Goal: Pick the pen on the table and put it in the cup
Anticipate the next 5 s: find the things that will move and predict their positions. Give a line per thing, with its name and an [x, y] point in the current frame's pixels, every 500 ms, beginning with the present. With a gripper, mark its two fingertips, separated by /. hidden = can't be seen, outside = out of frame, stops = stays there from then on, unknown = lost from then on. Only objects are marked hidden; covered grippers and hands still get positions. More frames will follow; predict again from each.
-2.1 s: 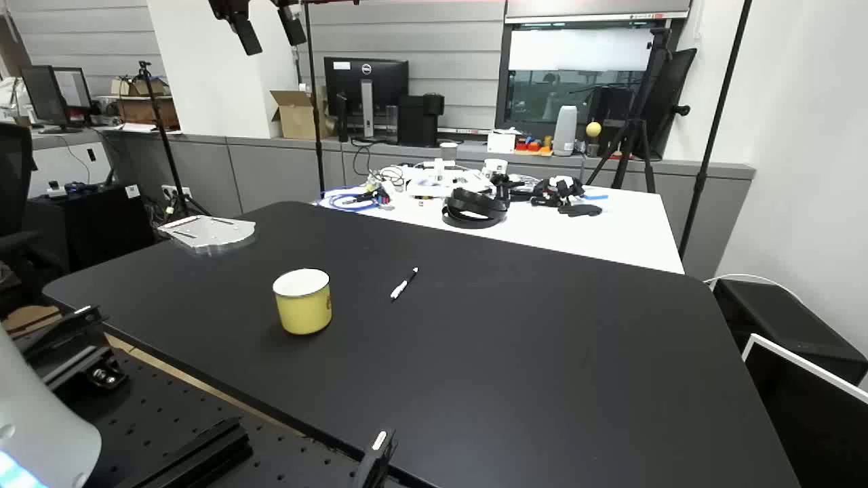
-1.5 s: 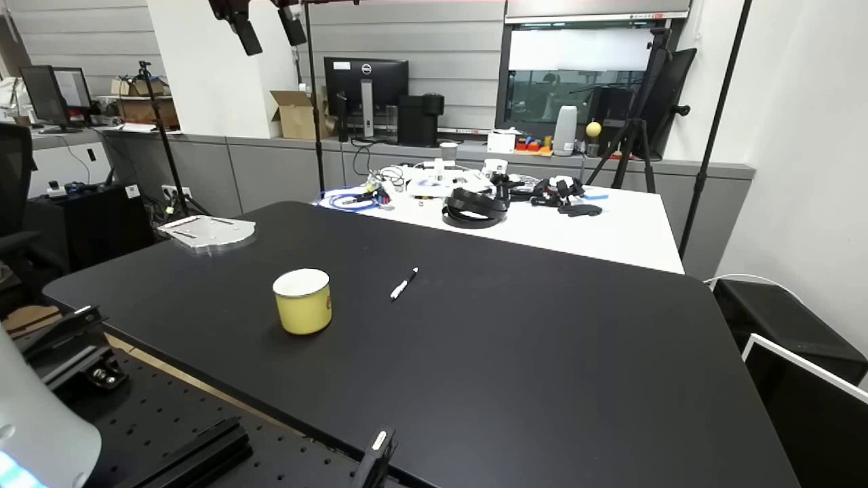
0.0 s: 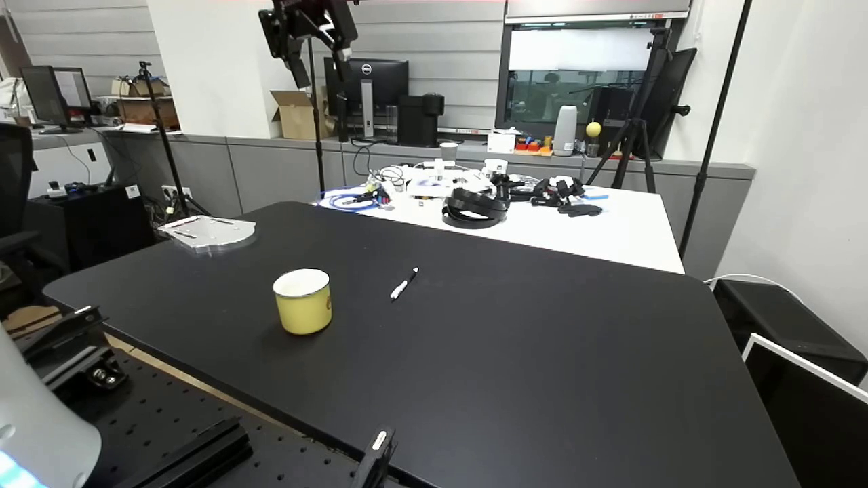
gripper: [348, 79]/[308, 85] [394, 106]/[356, 109] [416, 136]/[378, 134] [412, 155]/[375, 150] [412, 192]/[375, 186] [420, 233]/[384, 226] [424, 254]/[388, 246] [423, 254]/[387, 246] [423, 254]/[387, 246] [423, 261]/[387, 254] [424, 269]/[388, 263]

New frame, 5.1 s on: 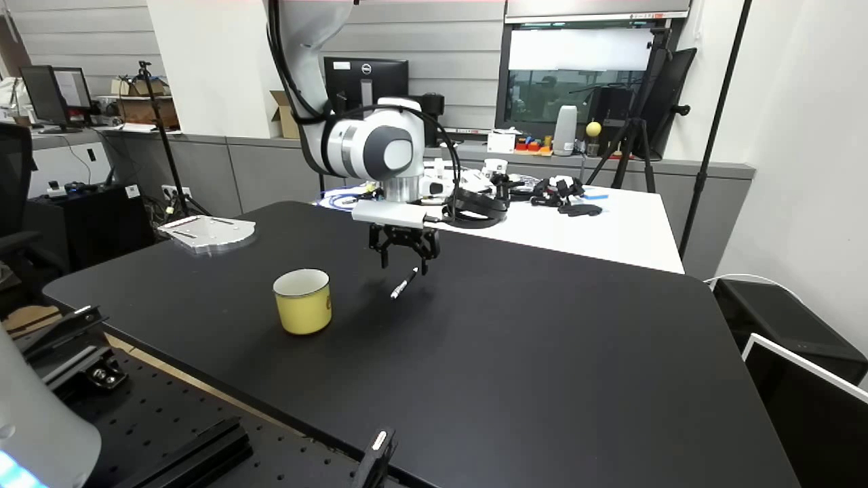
black and white pen: [404, 283] [404, 283] [404, 283] [404, 283] [406, 283] [393, 275] [369, 251] [353, 231] [340, 222] [328, 222] [320, 229]
gripper: [424, 271]/[388, 266] [424, 277]/[388, 272] [417, 281]/[397, 278] [411, 279]/[407, 278] [421, 284]/[416, 283] [402, 285]/[398, 283] [377, 262]/[373, 260] [358, 241]/[354, 238] [344, 233]/[340, 231] [333, 234]/[329, 232] [325, 243]/[320, 241]

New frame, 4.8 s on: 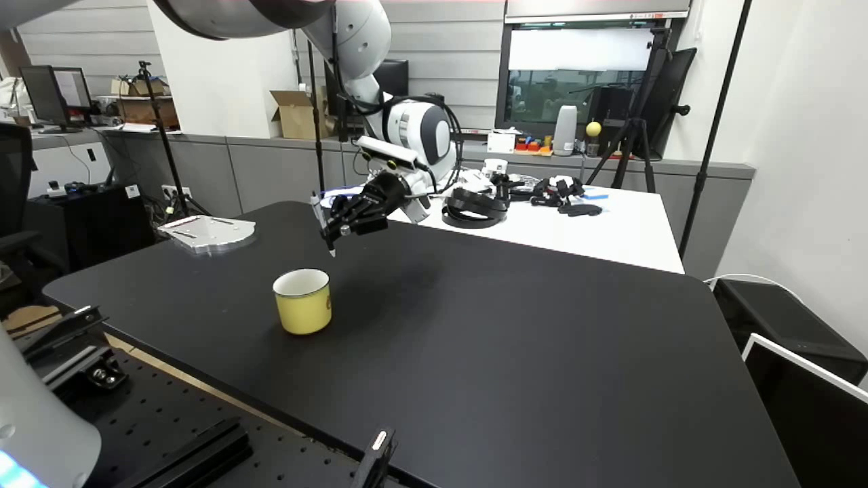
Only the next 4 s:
black and white pen: [323, 226] [316, 234] [308, 243] [300, 252] [301, 266] [301, 287] [299, 306] stops
gripper: [328, 240]/[324, 237] [321, 248]/[316, 246] [310, 254]/[305, 251] [302, 263]/[297, 261] [305, 277]/[300, 274] [313, 282]/[296, 274] [327, 281]/[291, 266] [335, 262]/[296, 246] [337, 251]/[297, 233]

